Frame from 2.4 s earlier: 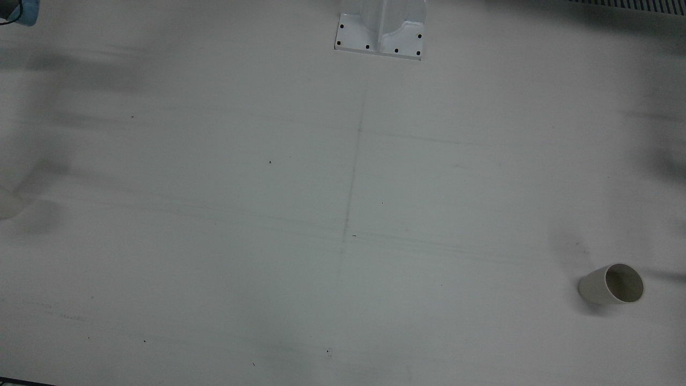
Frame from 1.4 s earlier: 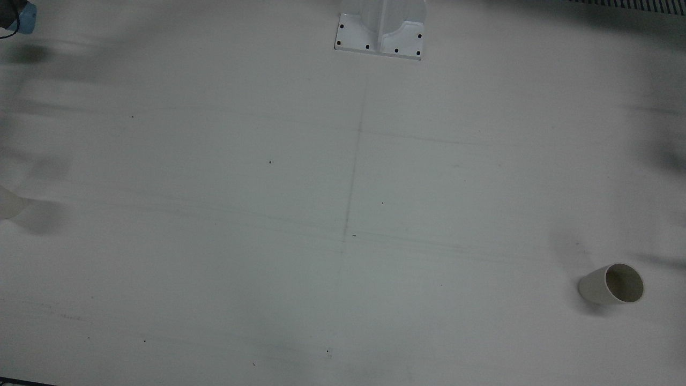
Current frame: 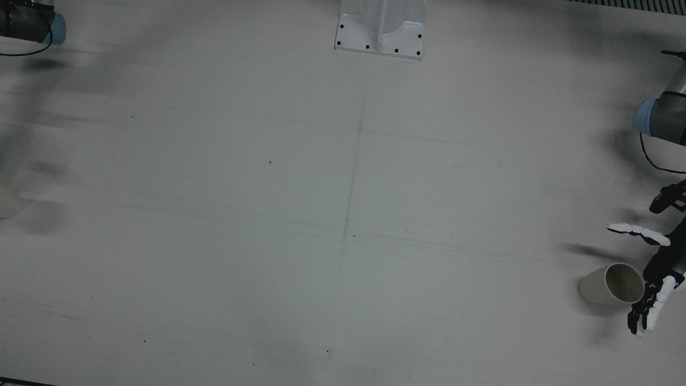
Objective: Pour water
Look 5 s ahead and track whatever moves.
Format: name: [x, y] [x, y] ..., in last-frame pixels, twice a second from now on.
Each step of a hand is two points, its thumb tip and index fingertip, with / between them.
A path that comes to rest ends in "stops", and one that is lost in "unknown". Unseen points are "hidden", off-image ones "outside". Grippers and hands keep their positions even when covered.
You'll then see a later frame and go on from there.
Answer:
right robot hand: [608, 227]/[647, 328] [611, 233]/[658, 333] [613, 238]/[668, 339] [614, 242]/[673, 343] [609, 245]/[665, 347] [605, 249]/[658, 351] [594, 248]/[640, 345] [584, 248]/[623, 338] [578, 252]/[610, 335] [574, 257]/[601, 325] [577, 264]/[599, 304]

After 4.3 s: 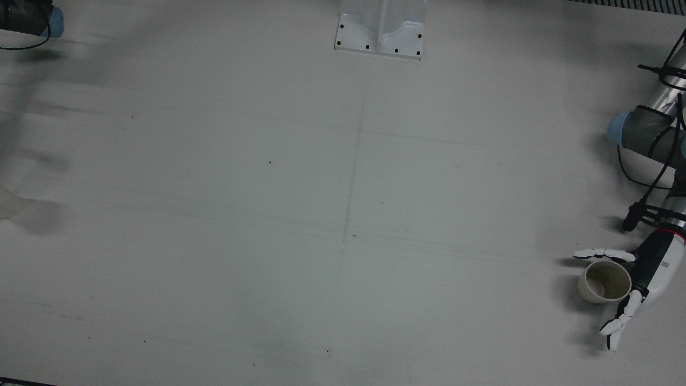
beige cup: [605, 282] [607, 281] [607, 281] [606, 282] [612, 279] [618, 277] [625, 275] [633, 277] [641, 279] [646, 279] [646, 278]
right robot hand: [573, 255]/[601, 332] [576, 262]/[600, 311] [578, 266]/[598, 302] [578, 268]/[598, 303] [584, 263]/[606, 302] [590, 259]/[614, 301] [596, 256]/[622, 301] [604, 258]/[631, 303] [611, 260]/[640, 305] stops

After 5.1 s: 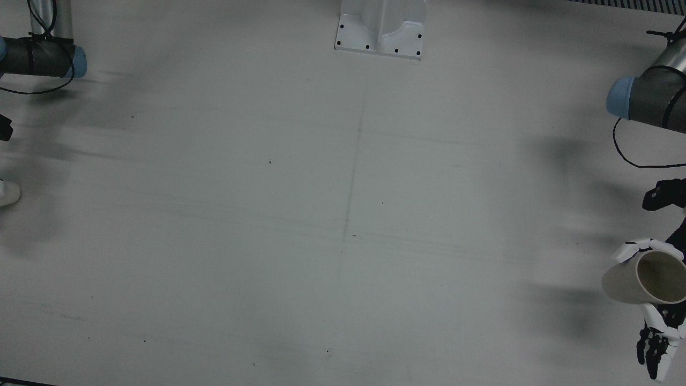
beige cup: [646, 278] [627, 272] [525, 241] [424, 210] [350, 191] [325, 190] [324, 194] [323, 198] [369, 218] [457, 253] [545, 287]
cream pouring cup: [2, 193] hidden hidden hidden hidden [116, 150] [175, 156] [235, 162] hidden hidden hidden
left robot hand: outside outside outside outside outside [157, 148]/[118, 162] [201, 143]/[180, 171] [245, 138]/[241, 180] outside outside outside
right robot hand: [616, 258]/[644, 305] [593, 253]/[621, 300] [504, 218]/[514, 265] [416, 184]/[407, 230] [351, 163]/[331, 208] [328, 164]/[306, 208] [327, 167]/[305, 212] [325, 170]/[304, 216] [365, 191]/[351, 237] [441, 229]/[441, 274] [517, 266]/[531, 311]

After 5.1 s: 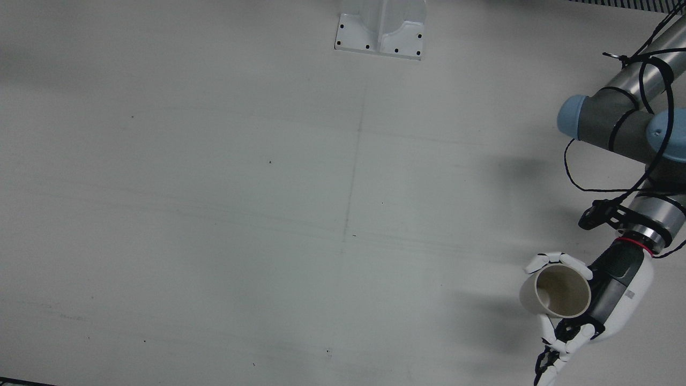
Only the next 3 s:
beige cup: [555, 292] [597, 288] [639, 285] [667, 283] [667, 283] [663, 283] [659, 282]
cream pouring cup: hidden hidden hidden hidden [3, 201] [7, 208] [11, 215]
right robot hand: [526, 270]/[541, 315] [571, 269]/[588, 312] [615, 268]/[635, 308] [645, 268]/[667, 306] [647, 266]/[669, 311] [649, 260]/[669, 327] [650, 253]/[670, 342]

